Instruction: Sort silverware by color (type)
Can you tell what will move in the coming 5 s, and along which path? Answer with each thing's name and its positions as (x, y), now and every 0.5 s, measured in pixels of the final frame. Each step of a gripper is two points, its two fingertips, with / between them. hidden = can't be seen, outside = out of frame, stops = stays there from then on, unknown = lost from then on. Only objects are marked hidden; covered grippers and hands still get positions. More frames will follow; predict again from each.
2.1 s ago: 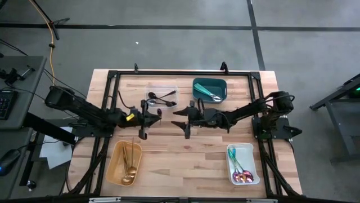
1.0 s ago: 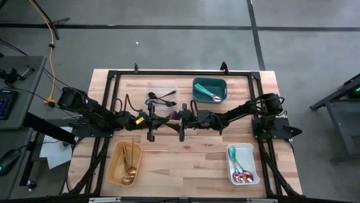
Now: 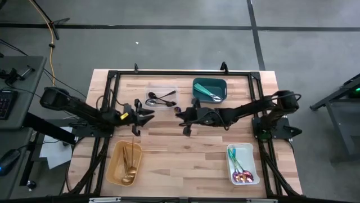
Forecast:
iridescent rainbow spoon: (176, 113) (188, 110) (195, 110) (195, 110) (195, 110) (195, 110) (195, 110) (195, 110) (195, 111) (194, 112) (194, 116)
robot's left gripper: (155, 112)/(155, 116) (157, 116)/(156, 122) stops
robot's right gripper: (175, 115)/(175, 115) (190, 110)/(190, 110) (192, 111)/(192, 111) (192, 112)/(192, 112) (192, 112)/(192, 112) (192, 112)/(192, 112) (192, 112)/(192, 112) (191, 112)/(191, 112) (191, 112)/(191, 112) (191, 112)/(191, 112) (190, 116)/(190, 116)

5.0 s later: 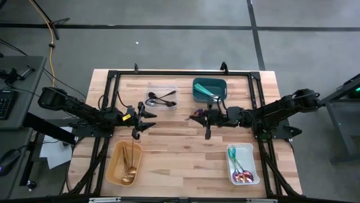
iridescent rainbow spoon: (194, 116) (205, 134) hidden hidden hidden (238, 164) stops
robot's left gripper: (157, 117)/(156, 124) (157, 117)/(156, 124) (157, 117)/(156, 124) (157, 117)/(156, 124) (157, 117)/(156, 124) (157, 117)/(156, 124) (155, 112)/(154, 118) (154, 106)/(154, 106) (148, 113)/(148, 113) (147, 117)/(147, 117) (147, 117)/(147, 117)
robot's right gripper: (190, 116)/(190, 116) (204, 137)/(204, 137) (239, 166)/(239, 166) (243, 168)/(243, 168) (242, 165)/(243, 164) (239, 171)/(243, 165) (219, 142)/(223, 135) (222, 122)/(223, 121) (216, 117)/(216, 117) (209, 116)/(209, 116) (216, 115)/(216, 115)

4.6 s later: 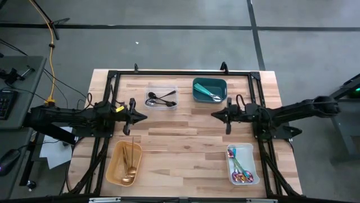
robot's left gripper: (147, 117)/(147, 117) (147, 117)/(147, 117) (146, 116)/(146, 116) (138, 112)/(138, 112) (136, 112)/(136, 112) (142, 116)/(142, 116) stops
robot's right gripper: (210, 115)/(210, 115) (216, 116)/(216, 116) (216, 115)/(216, 115) (219, 116)/(219, 116) (223, 112)/(223, 112) (228, 109)/(228, 109) stops

